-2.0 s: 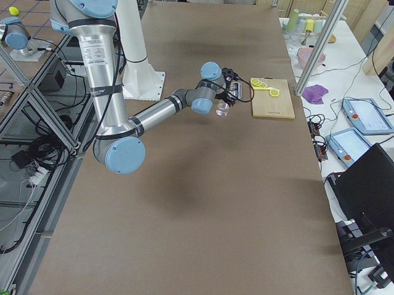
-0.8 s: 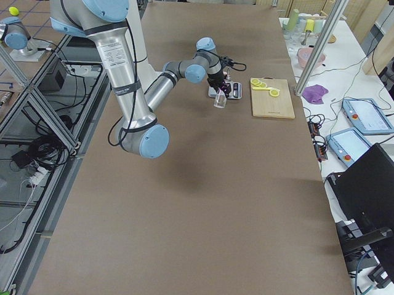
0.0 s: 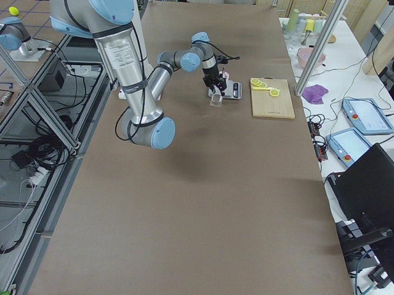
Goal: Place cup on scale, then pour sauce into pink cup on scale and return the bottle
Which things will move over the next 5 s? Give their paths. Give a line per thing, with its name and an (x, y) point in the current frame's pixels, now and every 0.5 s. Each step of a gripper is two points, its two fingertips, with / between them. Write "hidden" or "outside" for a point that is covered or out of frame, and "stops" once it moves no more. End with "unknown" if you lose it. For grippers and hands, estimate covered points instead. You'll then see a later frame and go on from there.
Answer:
clear glass sauce bottle: (219, 90) (218, 88) (219, 85) (221, 83) (222, 82) (222, 83) stops
robot's right gripper: (215, 94)/(223, 96) (215, 91)/(223, 93) (216, 90)/(224, 91) (217, 87)/(225, 87) (219, 87)/(227, 86) (217, 90)/(225, 88) (217, 89)/(226, 87) (218, 91)/(226, 88) (217, 90)/(226, 87) stops

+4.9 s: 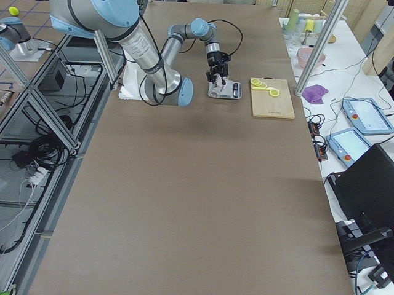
clear glass sauce bottle: (219, 83) (218, 82) (217, 82) (216, 81) (216, 80) (215, 80) (214, 79) (214, 78) stops
robot's right gripper: (216, 89)/(224, 86) (214, 88)/(222, 85) (213, 87)/(221, 83) (213, 87)/(221, 83) (212, 86)/(220, 82) (212, 86)/(219, 82) (211, 85)/(219, 80) (209, 84)/(217, 80) stops

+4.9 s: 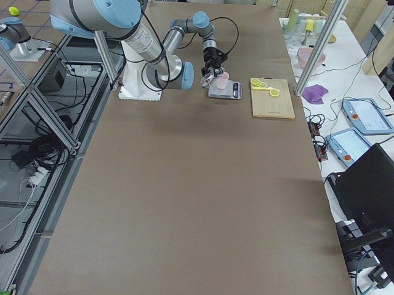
clear glass sauce bottle: (212, 76) (212, 76) (212, 76) (213, 76) (213, 76) (213, 78) (212, 79) (216, 78) (223, 79) (226, 85) (228, 95)
robot's right gripper: (208, 83)/(215, 78) (208, 83)/(215, 78) (208, 83)/(215, 78) (208, 83)/(215, 78) (209, 82)/(216, 77) (210, 85)/(217, 81) (209, 84)/(216, 81) (213, 81)/(222, 79) (220, 78)/(230, 78) (221, 85)/(231, 86) (220, 90)/(230, 93)

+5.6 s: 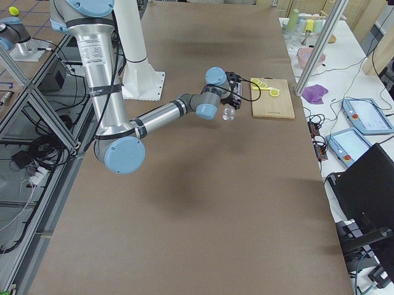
clear glass sauce bottle: (230, 105) (230, 111) (229, 116) (229, 119) (229, 120) (229, 122) stops
robot's right gripper: (225, 104)/(236, 108) (226, 112)/(236, 116) (225, 114)/(235, 119) (225, 117)/(235, 122) (225, 120)/(235, 125) (225, 120)/(235, 125) (225, 121)/(235, 126) (225, 122)/(235, 127) stops

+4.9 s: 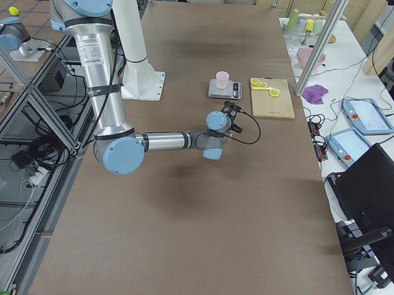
robot's right gripper: (224, 121)/(238, 129) (220, 124)/(234, 132) (214, 126)/(228, 133) (223, 130)/(237, 140) (238, 146)/(250, 160) (251, 173)/(256, 191) (246, 199)/(247, 220) (244, 207)/(244, 227) (239, 195)/(238, 215) (229, 188)/(229, 209) (219, 184)/(218, 204)

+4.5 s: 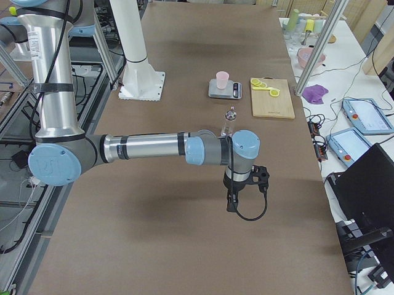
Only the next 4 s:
robot's right gripper: (230, 189)/(230, 209) (220, 184)/(218, 204) (217, 185)/(215, 206) (217, 185)/(215, 205) (217, 185)/(215, 205) (215, 187)/(213, 207) (214, 188)/(212, 208) stops

